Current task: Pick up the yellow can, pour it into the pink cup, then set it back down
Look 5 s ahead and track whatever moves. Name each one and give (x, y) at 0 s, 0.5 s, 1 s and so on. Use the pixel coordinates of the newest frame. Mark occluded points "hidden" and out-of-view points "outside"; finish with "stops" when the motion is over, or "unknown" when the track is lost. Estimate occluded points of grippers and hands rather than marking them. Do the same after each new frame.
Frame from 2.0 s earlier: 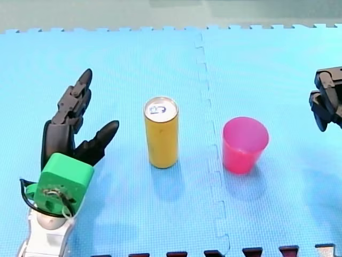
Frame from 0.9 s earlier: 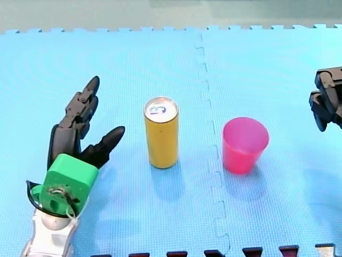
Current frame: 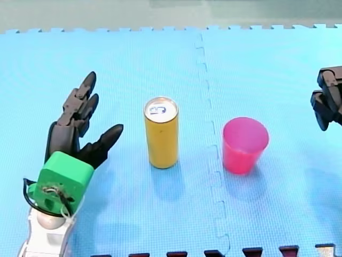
robot's left hand: (109, 107) (107, 105) (109, 109) (114, 113) (122, 116) (135, 117) (147, 119) (147, 120) (152, 119) (154, 121) (157, 121)

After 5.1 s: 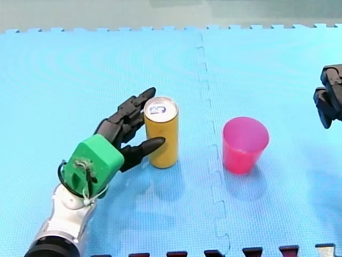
yellow can: (162, 133) (163, 133) (164, 132) (165, 132) (163, 132) (163, 132) (163, 132) (165, 132) (165, 131) (158, 128) (154, 127)
robot's left hand: (157, 121) (160, 123) (165, 125) (168, 126) (158, 122) (156, 117) (155, 117) (166, 122) (174, 124) (166, 112) (164, 111)
robot's right hand: (319, 108) (320, 110) (321, 111) (321, 111) (324, 112) (326, 111) stops

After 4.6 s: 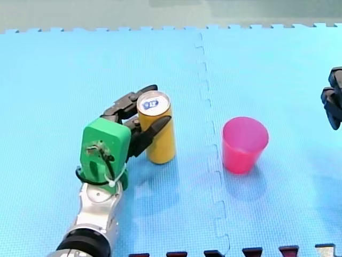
yellow can: (157, 127) (154, 127) (151, 126) (149, 120) (149, 115) (156, 110) (161, 105) (162, 105) (166, 103) (172, 100) (176, 101)
robot's left hand: (166, 112) (163, 111) (160, 111) (156, 103) (158, 97) (164, 93) (172, 88) (173, 88) (174, 88) (183, 84) (186, 83)
robot's right hand: (327, 111) (327, 111) (326, 111) (323, 112) (319, 112) (316, 114) (312, 116) stops

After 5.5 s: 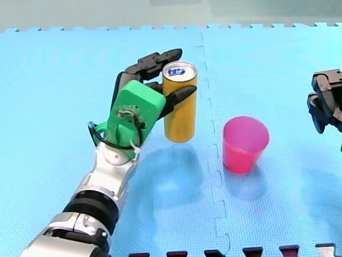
yellow can: (180, 102) (180, 98) (178, 91) (183, 90) (191, 90) (197, 91) (203, 93) (204, 94) (192, 95) (188, 96) (194, 93)
robot's left hand: (190, 85) (191, 81) (189, 75) (196, 74) (205, 73) (214, 75) (219, 75) (218, 82) (208, 89) (204, 94) (212, 88)

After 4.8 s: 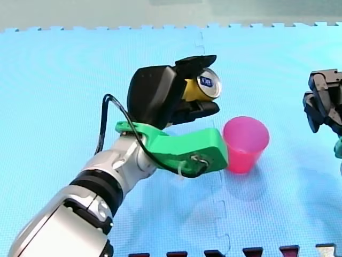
yellow can: (189, 96) (202, 89) (204, 92) (206, 100) (207, 106) (207, 106) (205, 104) (202, 104) (193, 106) (184, 109) (179, 107)
robot's left hand: (206, 93) (219, 82) (223, 84) (219, 90) (219, 94) (218, 94) (217, 93) (209, 90) (196, 91) (190, 91) (186, 90)
robot's right hand: (306, 114) (308, 113) (306, 113) (306, 113) (306, 114) (307, 114) (309, 113) (310, 113) (312, 114) stops

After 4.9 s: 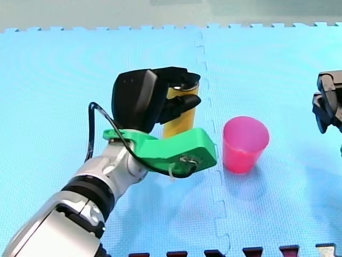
yellow can: (180, 109) (175, 104) (170, 99) (162, 103) (160, 105) (162, 106) (165, 110) (166, 114) (166, 118) stops
robot's left hand: (188, 91) (181, 84) (176, 81) (163, 84) (166, 84) (167, 85) (170, 89) (171, 91) (169, 84) (169, 83) (163, 92)

